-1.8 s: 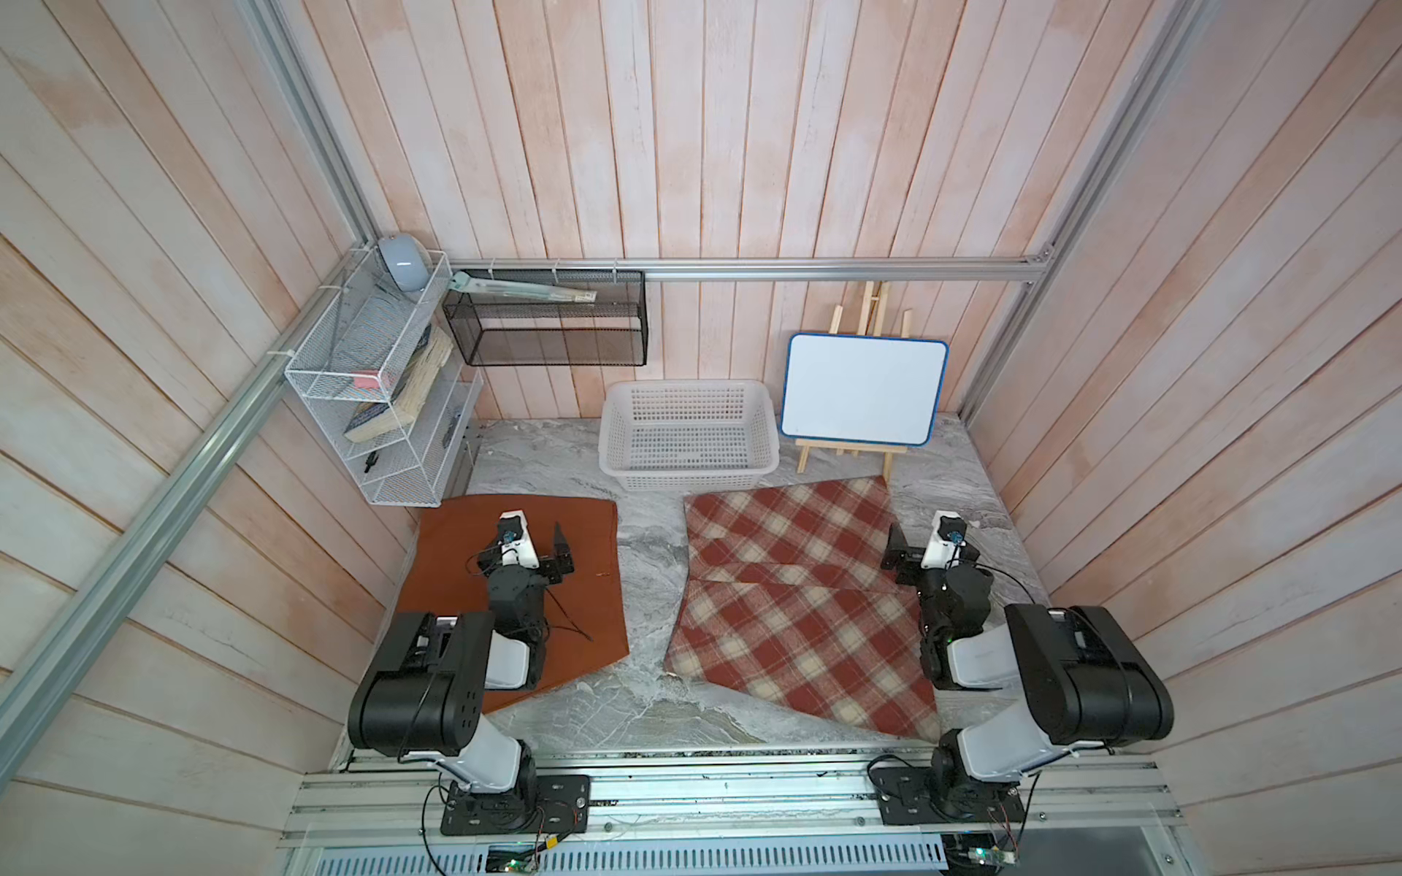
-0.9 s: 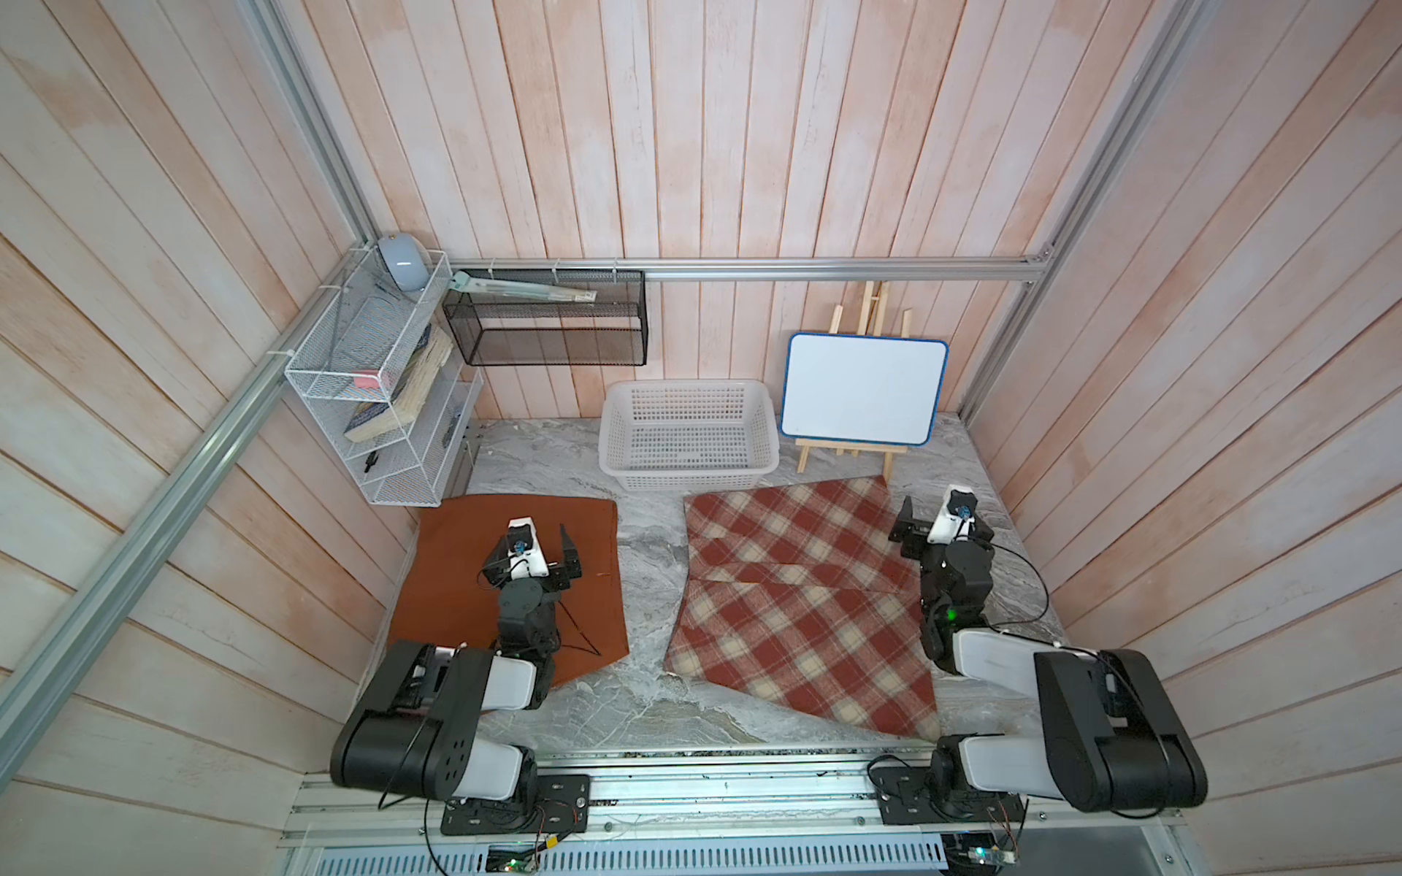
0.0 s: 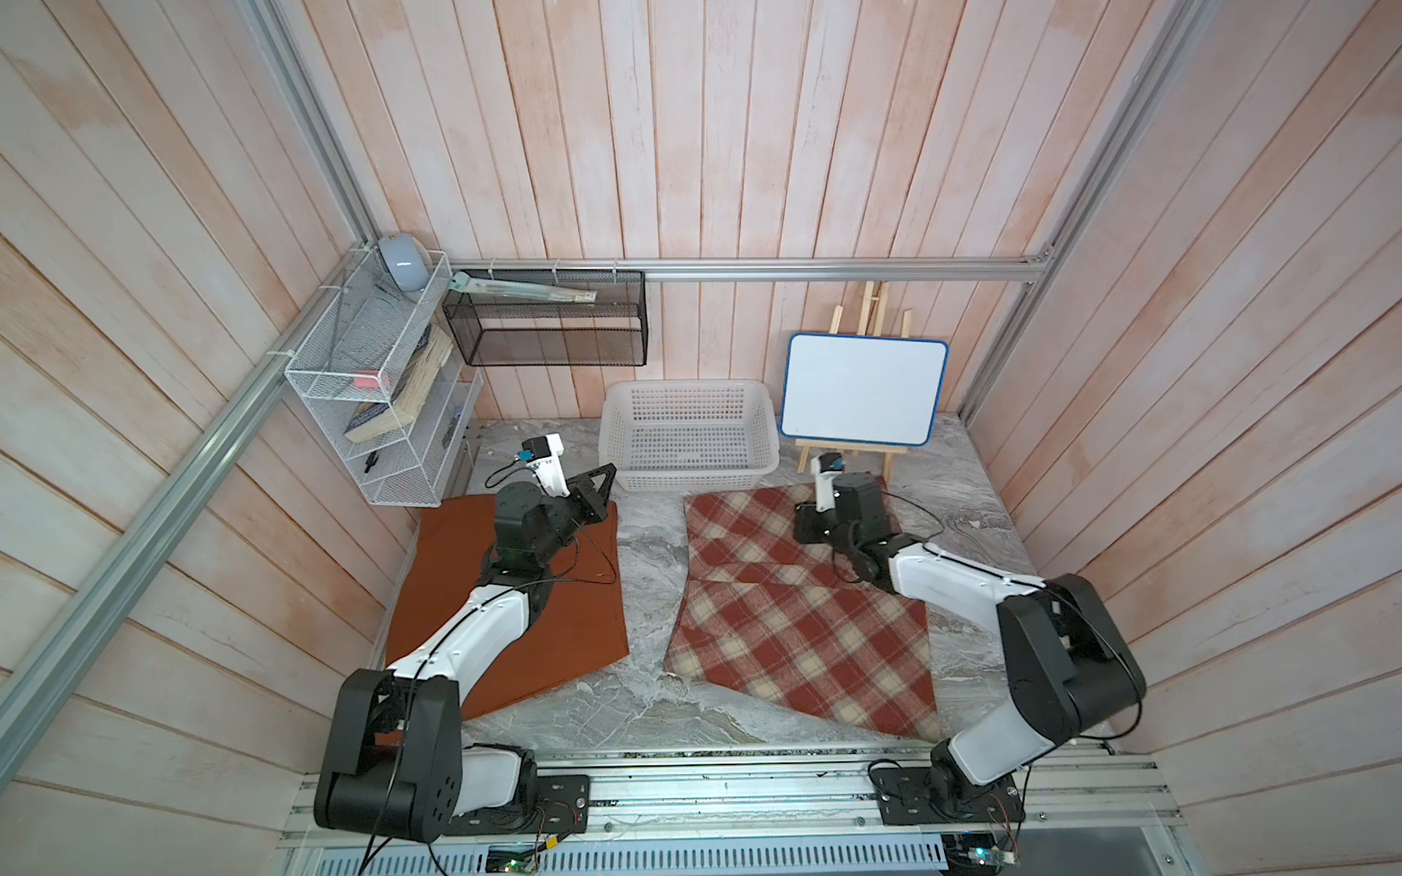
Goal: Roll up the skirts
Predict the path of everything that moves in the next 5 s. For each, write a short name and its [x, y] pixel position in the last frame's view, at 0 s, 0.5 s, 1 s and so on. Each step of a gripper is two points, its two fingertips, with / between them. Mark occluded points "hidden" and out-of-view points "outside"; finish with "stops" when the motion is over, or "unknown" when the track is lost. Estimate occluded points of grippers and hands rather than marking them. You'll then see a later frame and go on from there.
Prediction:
red plaid skirt: [802, 602] [802, 602] [802, 602] [802, 602] [782, 610] [768, 615] [767, 615] [767, 615] [767, 615] [772, 618] [778, 622]
robot's left gripper: [613, 468]/[613, 468] [590, 473]/[591, 473] [586, 481]/[587, 481] [566, 500]/[574, 495] [564, 499]/[572, 494] [567, 504]/[580, 495] [641, 624]/[655, 613] [635, 615]/[649, 600] [648, 591]/[659, 580] [662, 576]/[668, 572] [633, 546]/[654, 531]
robot's right gripper: [798, 506]/[799, 506] [696, 541]/[701, 540] [686, 557]/[702, 553] [691, 558]/[697, 557] [666, 592]/[667, 592] [648, 589]/[666, 582] [793, 580]/[817, 579] [831, 532]/[857, 534] [834, 533]/[843, 534] [860, 570]/[860, 570] [866, 525]/[882, 529]

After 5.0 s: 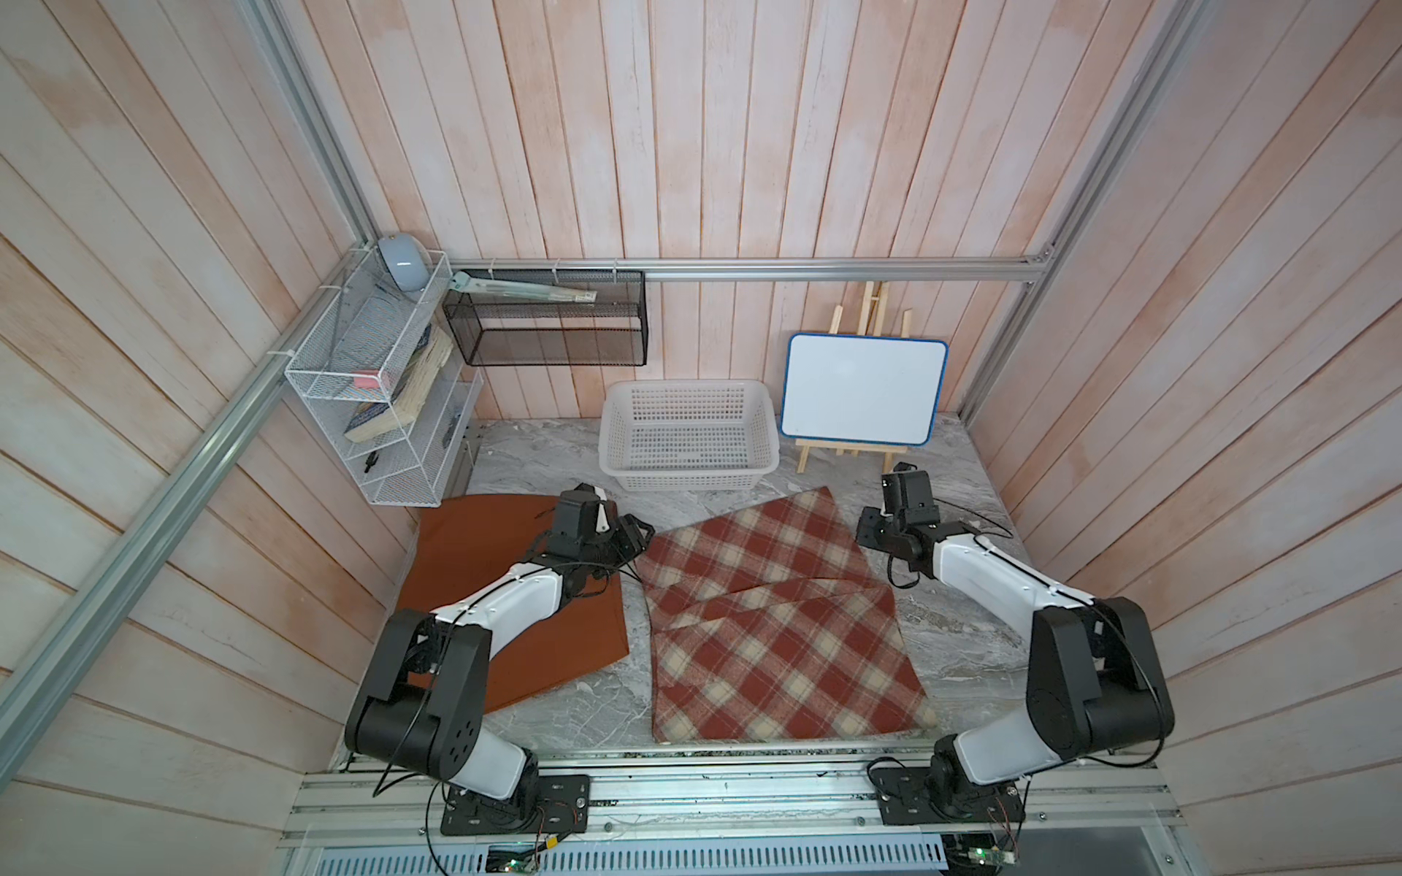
robot's left gripper: [633, 546]/[654, 531] [622, 548]/[638, 538] [632, 550]/[635, 549] [646, 544]/[647, 543] [649, 540]/[649, 539] [649, 541]/[650, 541] [651, 540]/[652, 540] [651, 537]/[652, 537] [653, 517]/[654, 517] [662, 510]/[663, 510] [656, 540]/[657, 539]
robot's right gripper: [866, 525]/[882, 529] [855, 505]/[871, 508] [854, 504]/[870, 508] [855, 495]/[875, 500] [825, 481]/[846, 484] [814, 471]/[832, 473] [810, 486]/[822, 487] [819, 492]/[820, 492] [847, 468]/[848, 468] [880, 500]/[880, 500] [885, 541]/[886, 542]

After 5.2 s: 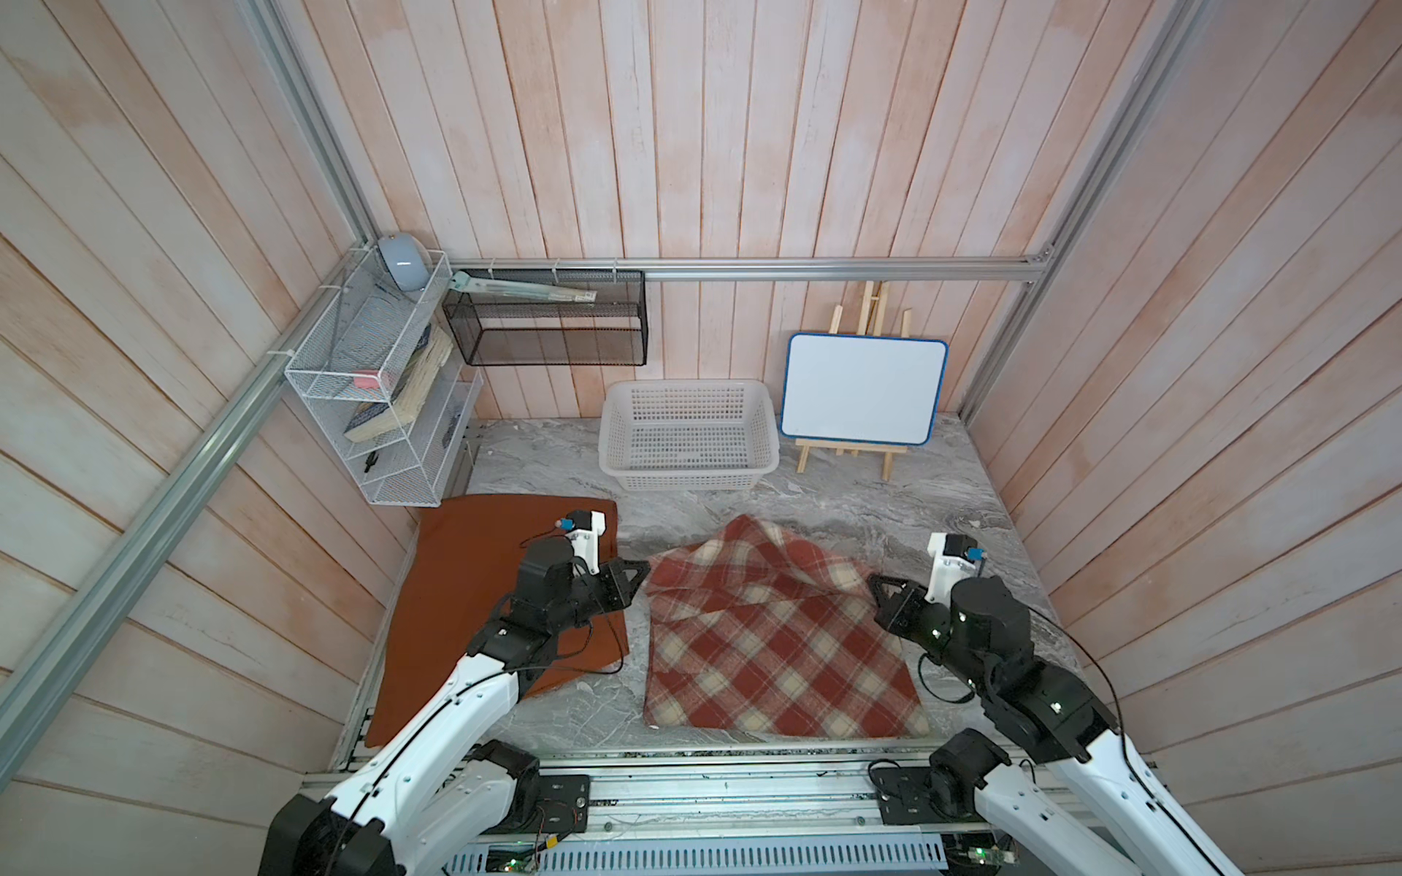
robot's left gripper: [647, 567]/[648, 567] [639, 620]/[640, 620] [650, 692]/[651, 692] [637, 703]/[646, 700] [632, 661]/[633, 661] [698, 617]/[698, 617] [683, 626]/[683, 625] [685, 587]/[685, 587] [664, 552]/[675, 544] [646, 619]/[675, 599] [667, 624]/[687, 611]
robot's right gripper: [873, 577]/[873, 577] [913, 637]/[913, 637] [935, 651]/[936, 652] [921, 653]/[926, 664] [896, 627]/[896, 627] [832, 624]/[832, 624] [865, 647]/[865, 647] [863, 620]/[863, 620] [875, 546]/[887, 554] [869, 579]/[900, 596] [866, 597]/[880, 605]

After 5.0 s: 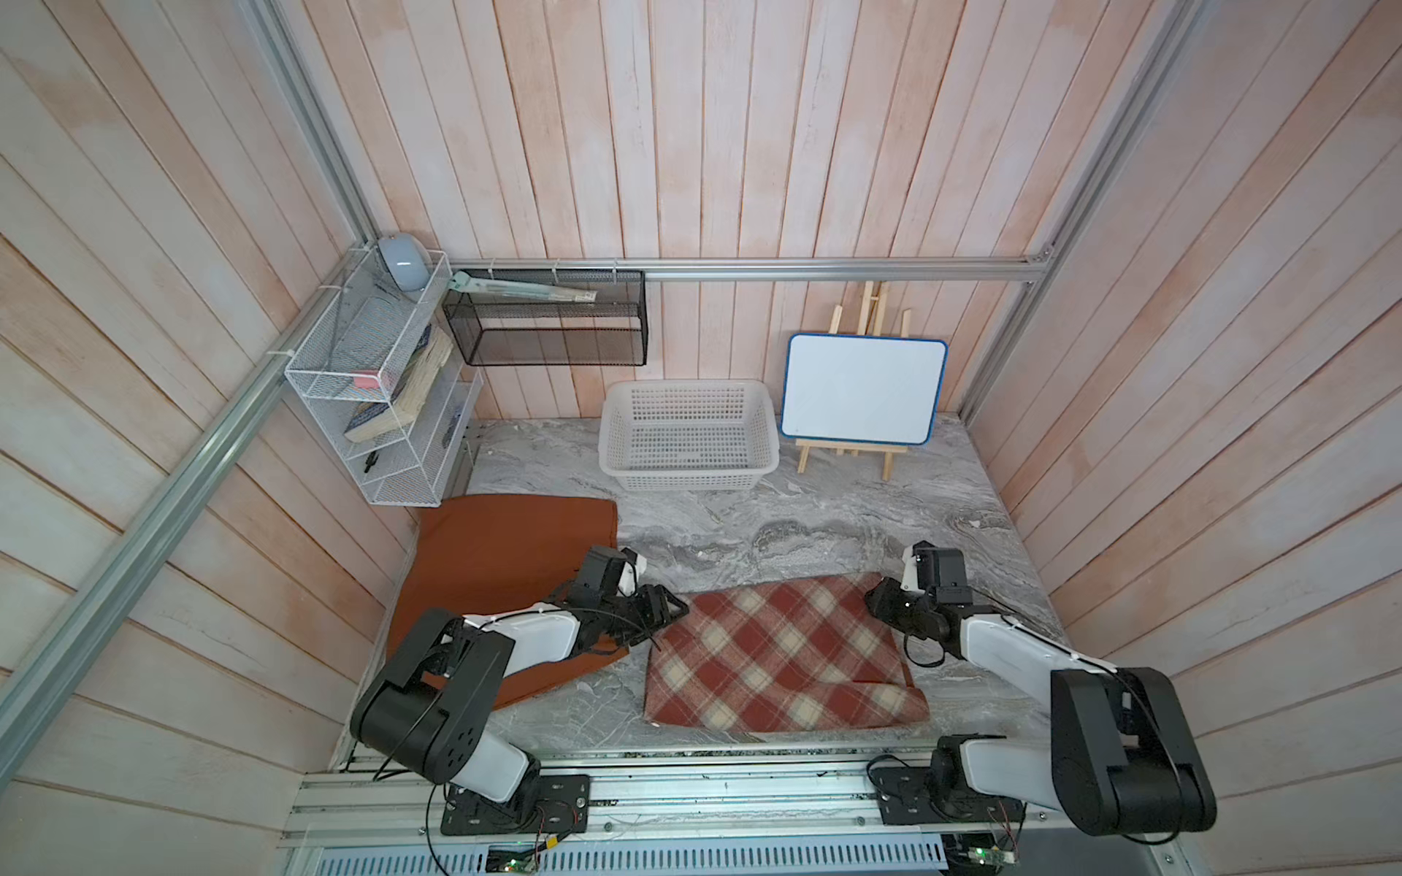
red plaid skirt: [784, 653] [778, 642] [774, 599] stops
robot's left gripper: [667, 624]/[687, 611] [671, 602]/[673, 601] [663, 566]/[670, 563] [620, 528]/[662, 515] [705, 604]/[705, 604] [687, 597]/[687, 597] [668, 550]/[686, 544] [630, 549]/[630, 549] [632, 609]/[653, 595] [633, 625]/[650, 614] [642, 619]/[656, 610]
robot's right gripper: [866, 597]/[880, 605] [870, 591]/[871, 591] [858, 539]/[862, 541] [869, 514]/[872, 515] [822, 618]/[822, 618] [876, 634]/[876, 635] [877, 589]/[878, 589] [838, 549]/[839, 549] [733, 572]/[733, 572] [710, 586]/[710, 586] [719, 599]/[719, 599]

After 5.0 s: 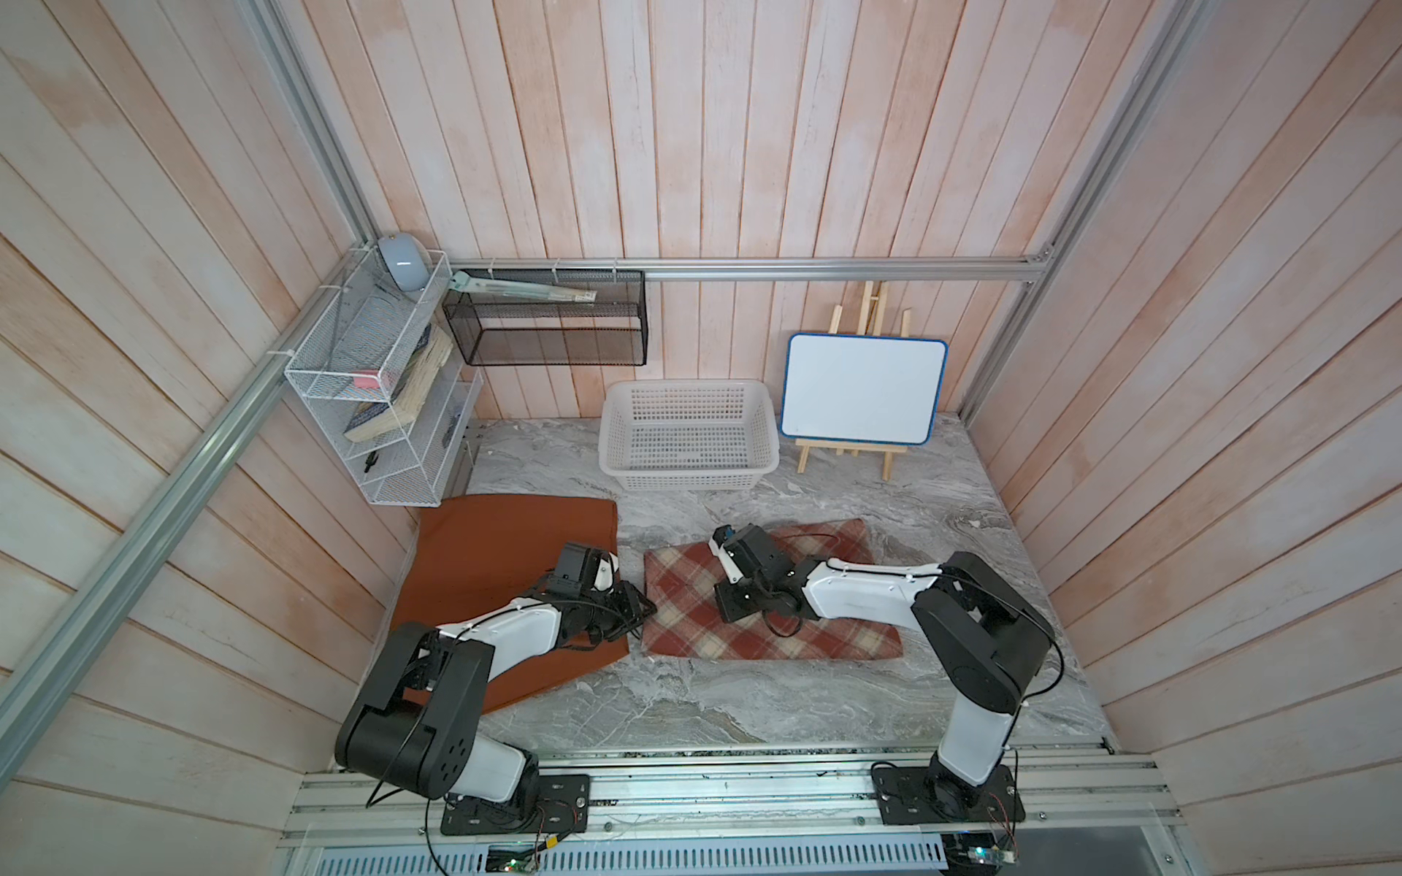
robot's left gripper: [642, 619]/[656, 610] [661, 621]/[665, 618] [661, 605]/[666, 603] [655, 609]/[660, 607] [667, 604]/[673, 603] [689, 606]/[695, 605] [695, 610]/[700, 609] [703, 617]/[708, 617] [703, 618]/[709, 618] [697, 611]/[720, 609] [670, 593]/[687, 590]
robot's right gripper: [719, 599]/[719, 599] [717, 600]/[717, 600] [714, 600]/[714, 600] [699, 587]/[699, 587] [683, 609]/[684, 609] [694, 609]/[694, 609] [727, 575]/[731, 575] [692, 550]/[704, 548] [698, 576]/[698, 576] [707, 580]/[709, 580] [708, 581]/[710, 581]

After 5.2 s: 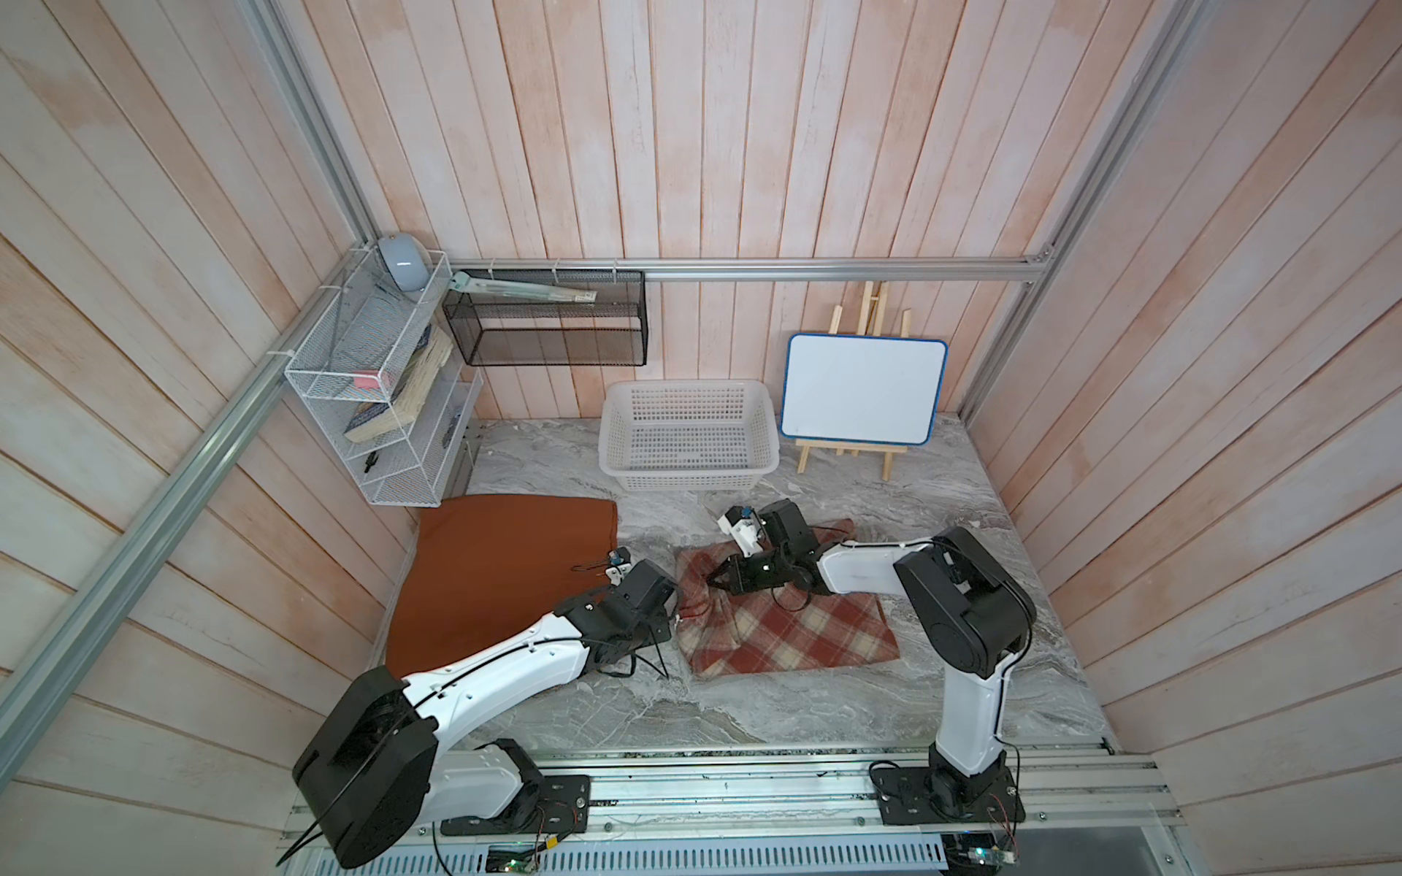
robot's left gripper: [648, 620]/[649, 620] [681, 605]/[681, 605] [721, 627]/[721, 627] [723, 627]/[723, 627] [725, 627]/[725, 627] [725, 626]/[726, 626] [705, 624]/[735, 618] [681, 626]/[701, 619] [699, 623]/[702, 622] [708, 608]/[710, 607] [712, 610]/[716, 610]
robot's right gripper: [709, 581]/[710, 581] [710, 582]/[711, 581] [713, 583]/[716, 583] [725, 557]/[725, 557] [717, 579]/[717, 579] [704, 574]/[704, 574] [706, 585]/[706, 585] [707, 583]/[707, 583] [707, 583]/[707, 583] [718, 575]/[723, 575] [731, 597]/[732, 597]

